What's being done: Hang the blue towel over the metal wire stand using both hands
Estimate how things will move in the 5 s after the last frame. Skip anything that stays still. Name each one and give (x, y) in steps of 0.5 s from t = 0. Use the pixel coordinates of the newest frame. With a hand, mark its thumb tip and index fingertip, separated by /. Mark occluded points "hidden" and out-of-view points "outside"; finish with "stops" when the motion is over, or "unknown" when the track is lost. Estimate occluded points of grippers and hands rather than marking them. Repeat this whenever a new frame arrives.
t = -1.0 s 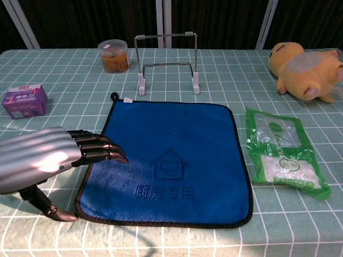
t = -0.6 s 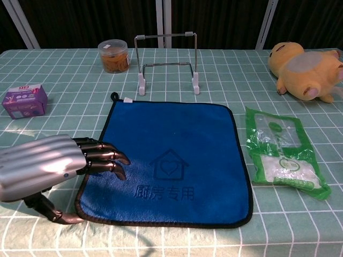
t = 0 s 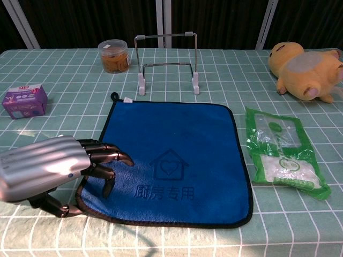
blue towel with dark gray backing: (167, 164) (168, 163) (174, 158) (176, 146) (176, 142) (176, 141) (175, 141) (173, 137) (173, 121) (181, 90) (183, 65)
left robot hand: (84, 211)/(105, 197) (94, 198)/(106, 188) (113, 155)/(117, 149) (121, 117)/(128, 110) (123, 105)/(132, 97) (121, 103)/(129, 97) (119, 103)/(127, 97) (116, 102)/(124, 95) (111, 87)/(117, 80) (108, 54)/(112, 45) (115, 24)/(116, 14)
right robot hand: outside outside outside (317, 186)/(280, 114) (273, 207)/(236, 132) (239, 208)/(209, 139) (231, 201)/(213, 166) (233, 189)/(228, 178) (245, 148)/(247, 140) (264, 71)/(264, 60) (258, 13)/(260, 9)

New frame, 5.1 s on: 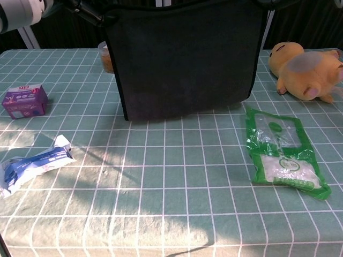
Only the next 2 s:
blue towel with dark gray backing: (184, 60) (180, 46) (170, 47) (168, 60) (167, 64)
right robot hand: (256, 2)/(258, 0) outside outside outside (287, 34)/(300, 0)

